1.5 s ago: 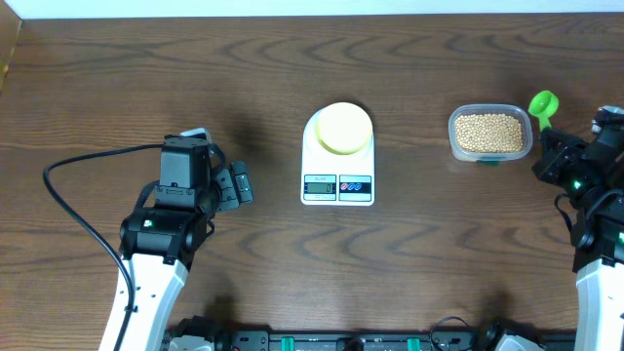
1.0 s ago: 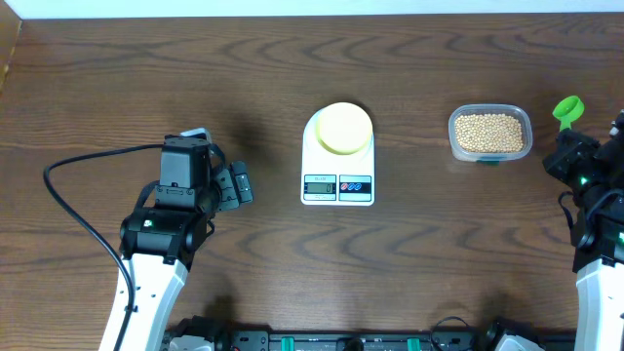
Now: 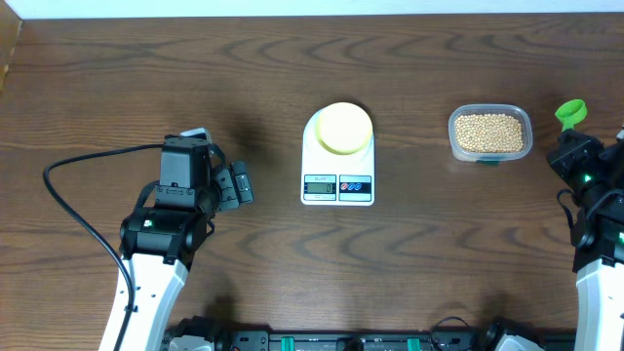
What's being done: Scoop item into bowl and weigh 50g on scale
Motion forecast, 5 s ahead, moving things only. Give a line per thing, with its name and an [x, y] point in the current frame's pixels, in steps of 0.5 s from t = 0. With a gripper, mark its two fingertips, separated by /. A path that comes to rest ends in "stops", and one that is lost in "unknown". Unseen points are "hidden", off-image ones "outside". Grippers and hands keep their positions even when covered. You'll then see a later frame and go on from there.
green plastic scoop: [570, 118] [577, 110] [584, 102] [565, 112] [536, 123] [519, 130] [518, 131] [517, 132] hidden hidden hidden
robot's right gripper: [568, 133]/[568, 133] [576, 125]/[576, 125] [580, 121]/[580, 121] [567, 132]/[567, 132] [532, 140]/[532, 140] [529, 133]/[529, 133] [507, 140]/[507, 140] [513, 144]/[513, 144] [505, 142]/[505, 142] [500, 142]/[500, 142] [496, 142]/[496, 142]

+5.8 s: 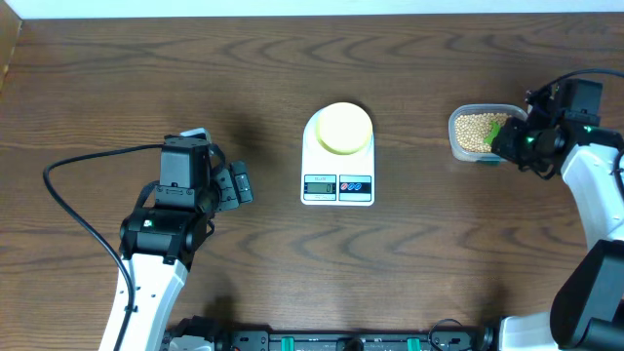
green plastic scoop: [496, 135] [496, 137] [497, 137] [498, 137] [500, 137] [495, 137] [507, 135] [510, 131] [514, 126] [504, 121] [484, 118]
robot's right gripper: [496, 142]/[496, 142] [499, 145]/[499, 145] [499, 146]/[499, 146] [506, 146]/[506, 146] [508, 146]/[508, 146] [503, 145]/[503, 145] [517, 144]/[517, 144] [520, 141]/[520, 141] [528, 138]/[528, 138] [527, 134]/[527, 134] [505, 131]/[505, 131]

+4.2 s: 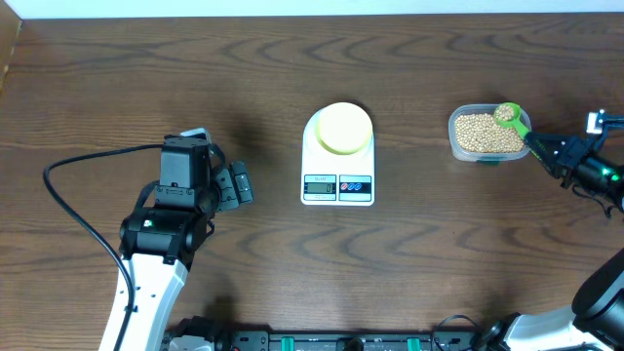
green plastic scoop: [516, 124] [496, 120] [476, 116] [428, 112] [385, 109] [363, 109] [360, 117] [357, 125] [354, 127] [350, 123] [347, 121]
robot's right gripper: [528, 136]/[528, 136] [526, 133]/[526, 133] [486, 128]/[486, 128] [439, 119]/[439, 119] [395, 117]/[395, 117] [370, 115]/[370, 115] [363, 116]/[363, 116] [367, 126]/[367, 126] [361, 136]/[361, 136] [362, 132]/[362, 132] [359, 130]/[359, 130]

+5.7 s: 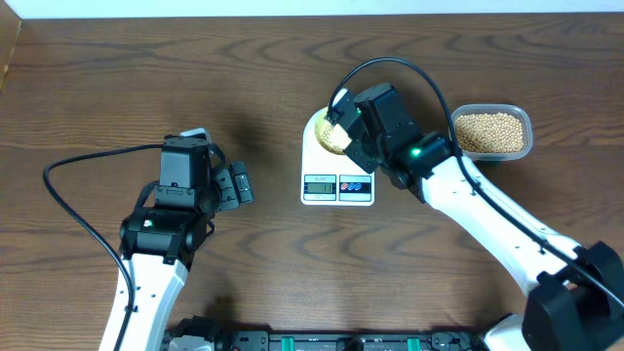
green plastic scoop: hidden [410, 84] [486, 114] hidden hidden hidden [489, 132] [494, 133] [498, 134] [501, 136] [504, 136]
robot's right gripper: [357, 129]/[357, 129] [426, 99]/[426, 99] [510, 137]/[510, 137] [512, 135]/[512, 135] [505, 141]/[505, 141] [494, 140]/[494, 140] [490, 140]/[490, 140] [500, 141]/[500, 141] [506, 152]/[506, 152] [513, 151]/[513, 151] [514, 147]/[514, 147]

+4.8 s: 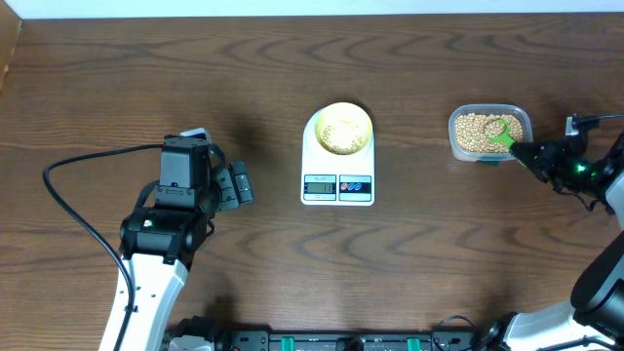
green plastic scoop: [503, 137] [506, 134] [508, 132] [505, 127] [504, 123] [480, 121] [436, 118] [392, 115] [355, 115] [349, 122] [349, 125]
robot's right gripper: [514, 147]/[514, 147] [518, 147]/[518, 147] [518, 143]/[518, 143] [517, 140]/[517, 140] [516, 136]/[516, 136] [490, 133]/[490, 133] [451, 122]/[451, 122] [399, 117]/[399, 117] [368, 122]/[368, 122] [362, 128]/[362, 128] [361, 138]/[361, 138]

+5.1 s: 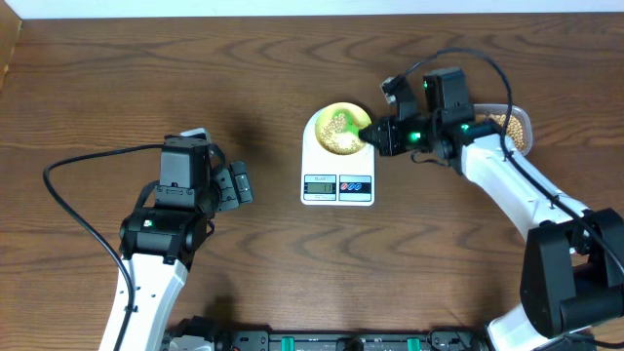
green plastic scoop: [349, 125] [349, 120] [351, 119] [353, 119] [350, 124] [345, 128] [347, 123] [353, 117] [374, 107] [445, 111] [512, 124]
robot's left gripper: [191, 185]/[239, 172] [191, 185]/[239, 172] [186, 186]/[235, 173] [155, 193]/[202, 172] [108, 203]/[151, 170] [100, 208]/[142, 174] [100, 208]/[142, 174] [100, 208]/[142, 174] [100, 208]/[142, 174] [115, 206]/[155, 173] [174, 196]/[212, 175]
robot's right gripper: [362, 133]/[362, 133] [361, 127]/[361, 127] [365, 125]/[365, 125] [366, 127]/[366, 127] [366, 130]/[366, 130] [353, 140]/[353, 140] [362, 133]/[362, 133] [368, 127]/[368, 127] [372, 124]/[372, 124] [470, 105]/[470, 105] [523, 134]/[523, 134]

